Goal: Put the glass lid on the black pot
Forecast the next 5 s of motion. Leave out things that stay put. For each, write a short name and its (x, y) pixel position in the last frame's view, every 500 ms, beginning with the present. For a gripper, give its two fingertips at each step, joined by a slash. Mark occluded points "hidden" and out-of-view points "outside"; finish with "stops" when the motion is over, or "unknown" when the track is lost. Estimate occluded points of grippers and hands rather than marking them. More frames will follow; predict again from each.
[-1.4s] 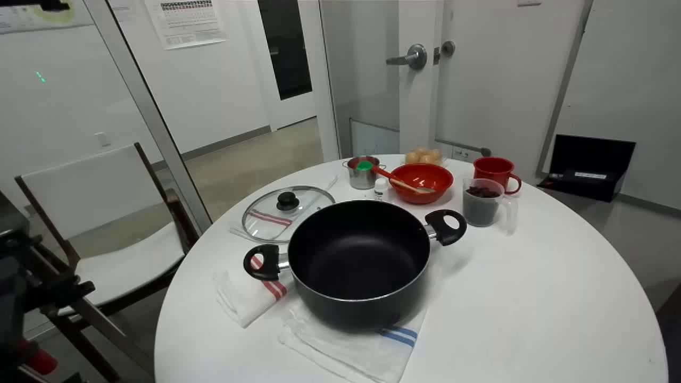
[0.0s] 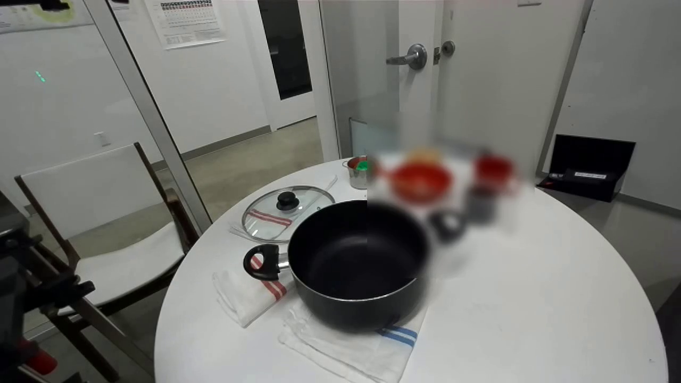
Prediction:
glass lid with black knob: (288, 214) (288, 214) (288, 214) (288, 214) (288, 214) (288, 214) (288, 214) (289, 214) (290, 211) (293, 197) (295, 176)
gripper: outside/(127, 1) (245, 73)/(204, 74) (285, 117)/(248, 117) (302, 152)/(268, 151) (303, 189)/(270, 186) (301, 201)/(270, 197) (303, 201)/(272, 198) (296, 202)/(279, 201) (296, 202)/(279, 200) (299, 186)/(282, 185) (299, 161)/(282, 160)

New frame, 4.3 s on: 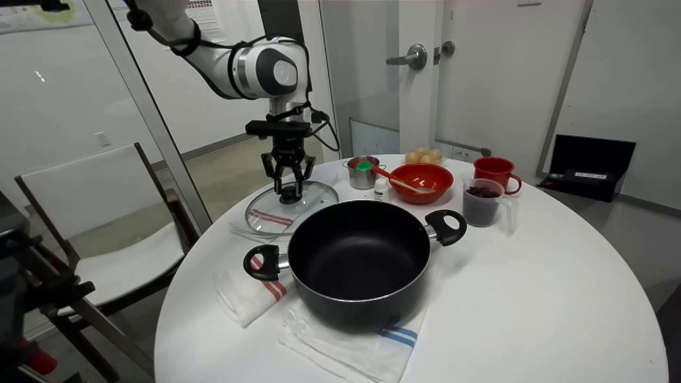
glass lid with black knob: (292, 207) (294, 186) (297, 168) (305, 177) (313, 188) (322, 203) (335, 216) (345, 224) (350, 227) (356, 232) (359, 242)
gripper: (297, 196)/(280, 195) (300, 172)/(283, 171) (300, 152)/(283, 150) (309, 157)/(293, 151) (314, 177)/(302, 167) (320, 192)/(310, 178) (331, 204)/(323, 188) (340, 210)/(333, 193) (344, 213)/(337, 196) (349, 217)/(343, 200) (353, 235)/(348, 216)

